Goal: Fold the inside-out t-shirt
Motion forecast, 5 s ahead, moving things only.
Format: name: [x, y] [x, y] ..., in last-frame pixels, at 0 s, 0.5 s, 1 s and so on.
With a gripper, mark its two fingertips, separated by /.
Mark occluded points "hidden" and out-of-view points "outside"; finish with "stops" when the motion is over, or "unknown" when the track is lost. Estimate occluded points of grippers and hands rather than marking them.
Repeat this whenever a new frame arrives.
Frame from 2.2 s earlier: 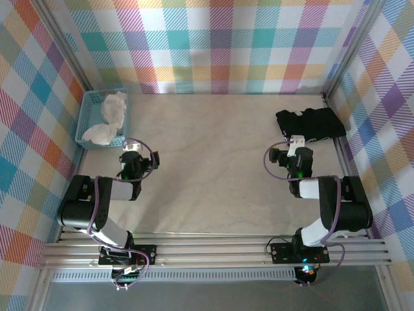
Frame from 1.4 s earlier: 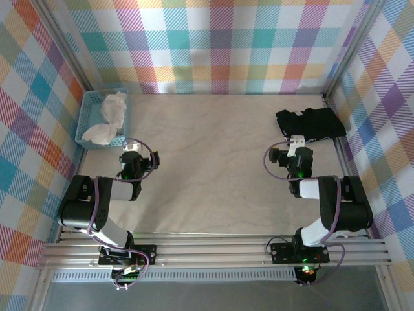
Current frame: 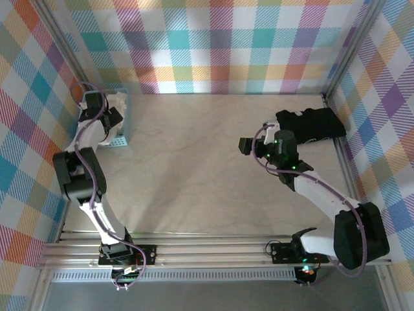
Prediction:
white t-shirt: [109, 121] [109, 120] [124, 121] [198, 150] [223, 159] [222, 154] [222, 151] [222, 150] [223, 140] [223, 126] [222, 121]
robot's left gripper: [96, 130]/[114, 117] [107, 129]/[111, 127] [101, 75]/[102, 75] [184, 93]/[185, 93] [178, 142]/[198, 140] [196, 178]/[210, 180] [206, 178]/[214, 180] [203, 179]/[213, 181] [200, 180]/[210, 182] [209, 173]/[209, 173] [149, 91]/[149, 91]
robot's right gripper: [242, 139]/[261, 138] [241, 143]/[261, 143] [249, 137]/[270, 137] [254, 128]/[278, 126] [235, 169]/[253, 168] [244, 170]/[244, 170] [250, 158]/[250, 158] [250, 154]/[250, 154] [251, 154]/[251, 154] [251, 146]/[251, 146] [275, 84]/[275, 84]

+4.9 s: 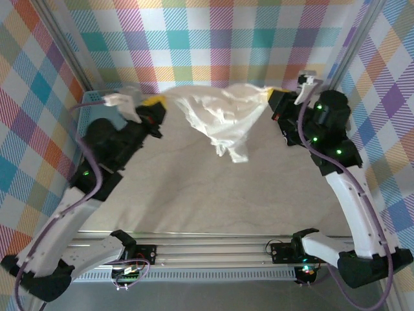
white t-shirt: [223, 115] [221, 135] [217, 117] [200, 112] [203, 126] [206, 140] [208, 149] [207, 148] [207, 148] [210, 139] [239, 136]
robot's left gripper: [165, 98]/[165, 98] [147, 97]/[147, 97] [139, 87]/[139, 87] [107, 69]/[107, 69] [140, 37]/[140, 37] [151, 101]/[165, 98] [156, 171]/[171, 166] [158, 197]/[170, 194] [169, 201]/[177, 198] [173, 187]/[173, 187] [104, 82]/[104, 82]
robot's right gripper: [270, 90]/[270, 90] [275, 83]/[275, 83] [278, 70]/[278, 70] [288, 70]/[288, 70] [262, 59]/[263, 59] [234, 117]/[247, 118] [254, 169]/[269, 171] [261, 167]/[261, 167] [263, 160]/[263, 160] [262, 152]/[262, 152] [316, 76]/[316, 76]

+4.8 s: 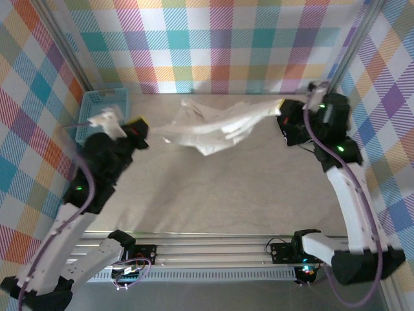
white t-shirt: [215, 125] [276, 153] [279, 149] [222, 127] [209, 149] [201, 162] [200, 152] [206, 144] [213, 138] [203, 96] [204, 133]
robot's left gripper: [144, 118]/[144, 118] [151, 87]/[152, 87] [180, 134]/[185, 134] [150, 135]/[160, 133] [171, 194]/[183, 193] [173, 207]/[186, 209] [176, 185]/[176, 185] [111, 88]/[112, 88] [140, 73]/[140, 73] [105, 73]/[106, 73] [169, 202]/[176, 202]
robot's right gripper: [282, 102]/[282, 102] [320, 74]/[320, 74] [254, 77]/[254, 77] [265, 81]/[265, 81] [253, 141]/[253, 141] [254, 137]/[254, 137] [257, 136]/[257, 136] [311, 80]/[311, 80] [275, 60]/[275, 60] [292, 30]/[292, 30] [271, 149]/[273, 150]

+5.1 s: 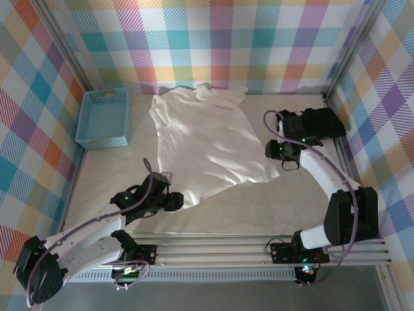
robot's left gripper: [169, 198]/[181, 199] [217, 179]/[226, 188] [222, 181]/[224, 183] [222, 179]/[224, 182] [224, 178]/[225, 179] [224, 180]/[225, 181] [226, 178]/[226, 178] [222, 175]/[222, 175] [219, 160]/[219, 160] [218, 163]/[218, 163] [215, 166]/[223, 171]
robot's right gripper: [268, 151]/[276, 152] [266, 144]/[277, 146] [266, 144]/[276, 146] [265, 146]/[276, 147] [264, 146]/[275, 148] [264, 146]/[275, 148] [263, 147]/[273, 149] [249, 170]/[258, 171] [236, 174]/[246, 171] [229, 160]/[230, 160] [227, 159]/[227, 159]

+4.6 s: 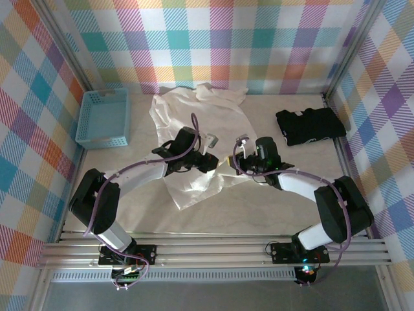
white t-shirt: [206, 143] [206, 143] [207, 144] [209, 144] [214, 143] [218, 143] [226, 147] [228, 150] [232, 148] [229, 138] [222, 136]
robot's left gripper: [217, 162]/[218, 163] [215, 167]/[224, 172] [221, 160]/[221, 160] [217, 154]/[218, 154] [227, 144]/[227, 144] [250, 144]/[250, 144] [224, 126]/[224, 126] [208, 119]/[208, 119] [199, 119]/[199, 120] [192, 107]/[192, 107] [162, 103]/[162, 103]
robot's right gripper: [228, 158]/[228, 158] [227, 159]/[227, 159] [227, 173]/[237, 168] [212, 176]/[218, 170] [211, 156]/[218, 151] [206, 141]/[218, 137] [214, 155]/[227, 150] [220, 157]/[231, 151] [226, 155]/[241, 151] [231, 155]/[232, 154] [218, 151]/[218, 151]

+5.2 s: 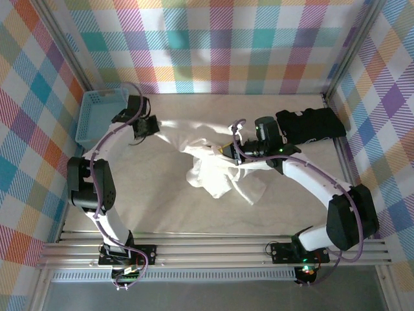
white t-shirt: [218, 157] [212, 152] [212, 157] [216, 165] [218, 156] [224, 155] [202, 136] [190, 156] [193, 177] [193, 175] [196, 165]
robot's left gripper: [152, 128]/[152, 128] [166, 151]/[166, 151] [159, 156]/[172, 151] [193, 138]/[208, 137] [199, 154]/[199, 154] [159, 151]/[161, 150] [150, 150]/[158, 146] [141, 162]/[151, 156] [184, 170]/[200, 172] [182, 159]/[198, 160] [195, 155]/[195, 155]
robot's right gripper: [220, 151]/[220, 151] [220, 122]/[220, 122] [219, 118]/[219, 118] [222, 140]/[222, 140] [225, 107]/[225, 107] [231, 115]/[231, 115] [197, 99]/[197, 99] [221, 170]/[221, 170] [225, 170]/[225, 170] [225, 170]/[225, 170] [226, 167]/[226, 167]

